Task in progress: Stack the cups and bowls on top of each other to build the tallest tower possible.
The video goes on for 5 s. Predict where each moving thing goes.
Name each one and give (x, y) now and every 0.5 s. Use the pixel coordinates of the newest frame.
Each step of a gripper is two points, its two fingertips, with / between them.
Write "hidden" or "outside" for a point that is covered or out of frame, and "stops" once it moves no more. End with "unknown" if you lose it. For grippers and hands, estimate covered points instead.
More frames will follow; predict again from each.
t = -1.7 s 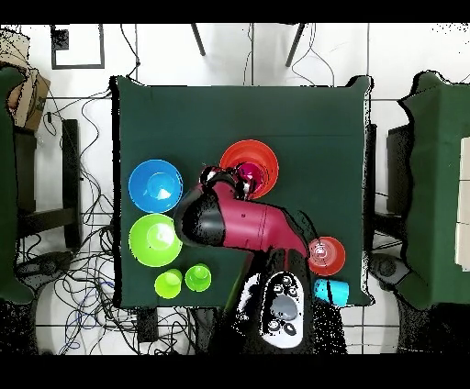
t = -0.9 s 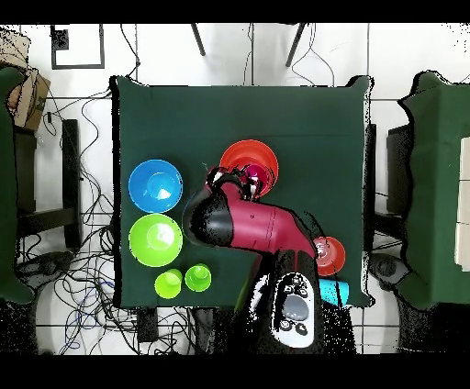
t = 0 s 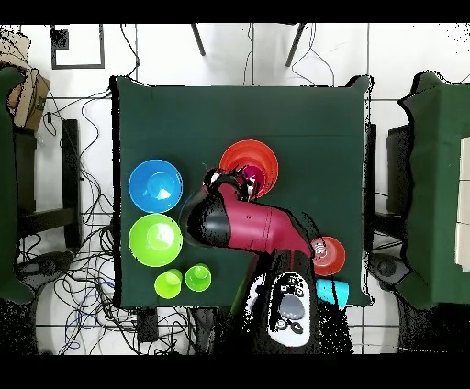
gripper: (241, 171)/(241, 171) (240, 174)/(240, 174) (239, 178)/(239, 178) (238, 180)/(238, 180) (237, 180)/(240, 180) (232, 177)/(246, 183) (233, 176)/(247, 182) (233, 176)/(247, 181) (232, 177)/(247, 183) (234, 174)/(249, 181) (243, 189)/(258, 196)

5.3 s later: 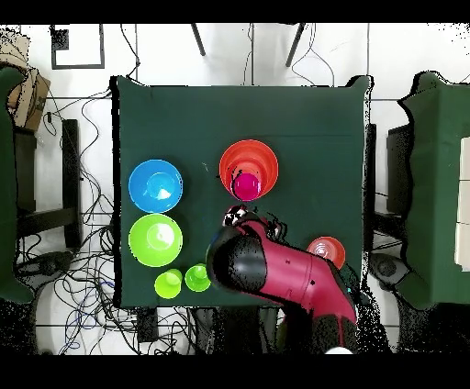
gripper: (252, 206)/(267, 214) (250, 233)/(265, 240) (240, 252)/(255, 257) (230, 261)/(245, 265) (229, 262)/(243, 266) (225, 260)/(239, 264) (214, 261)/(229, 263) (208, 263)/(222, 265) (229, 262)/(243, 265) (256, 267)/(270, 270) (280, 276)/(294, 280)

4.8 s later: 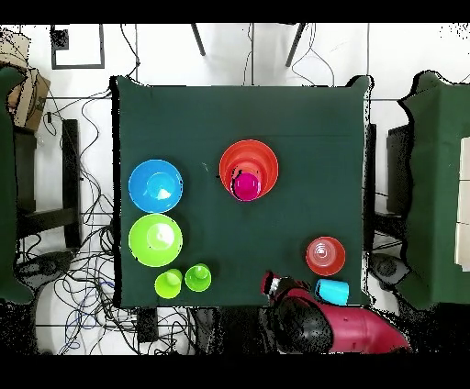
gripper: (272, 271)/(286, 275) (281, 279)/(295, 281) (276, 267)/(290, 268) (284, 256)/(298, 256) (297, 249)/(312, 249) (291, 243)/(306, 242) (289, 243)/(304, 241) (296, 250)/(310, 249) (295, 251)/(308, 250) (296, 248)/(309, 248) (298, 245)/(312, 245)

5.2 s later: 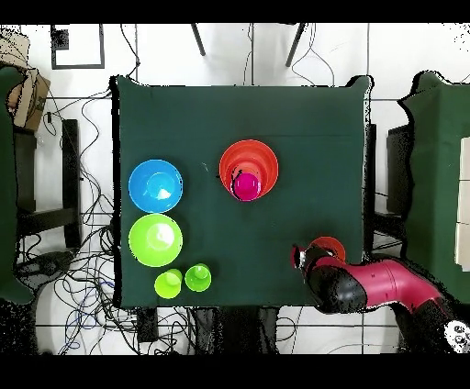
gripper: (298, 245)/(312, 244) (297, 238)/(310, 237) (294, 235)/(308, 235) (295, 237)/(308, 236) (301, 237)/(314, 237) (324, 240)/(338, 241) (324, 242)/(338, 243) (321, 247)/(334, 247) (315, 248)/(328, 247) (315, 251)/(329, 251) (310, 253)/(324, 252)

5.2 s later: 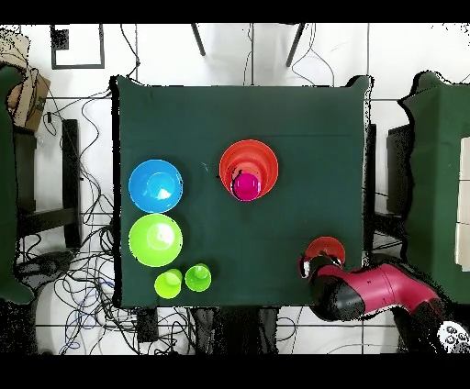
small red bowl: (325, 255) (325, 255) (324, 257) (311, 264) (310, 265) (324, 263) (329, 262) stops
gripper: (307, 253)/(321, 252) (304, 255)/(317, 253) (296, 263)/(309, 261) (289, 266)/(298, 264) (293, 264)/(295, 264) (301, 264)/(301, 264) (312, 262)/(312, 262) (312, 262)/(312, 262) (305, 262)/(319, 261) (304, 263)/(317, 262) (297, 265)/(310, 264)

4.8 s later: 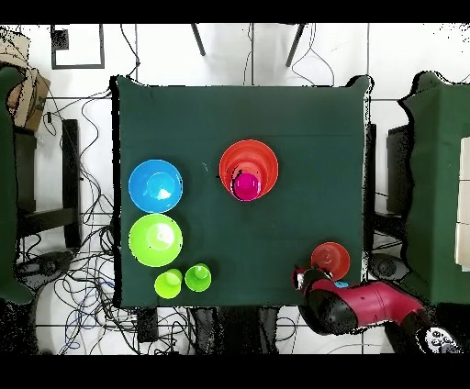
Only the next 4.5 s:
small red bowl: (330, 261) (327, 263) (326, 261) (327, 261) (328, 261) (339, 263) (355, 270) (339, 257) (316, 242) (285, 231)
gripper: (299, 264)/(312, 263) (295, 265)/(308, 264) (297, 265)/(310, 265) (307, 262)/(307, 262) (308, 261)/(308, 261) (318, 261)/(318, 261) (337, 265)/(337, 265) (325, 256)/(325, 256) (302, 240)/(302, 240) (272, 227)/(272, 227)

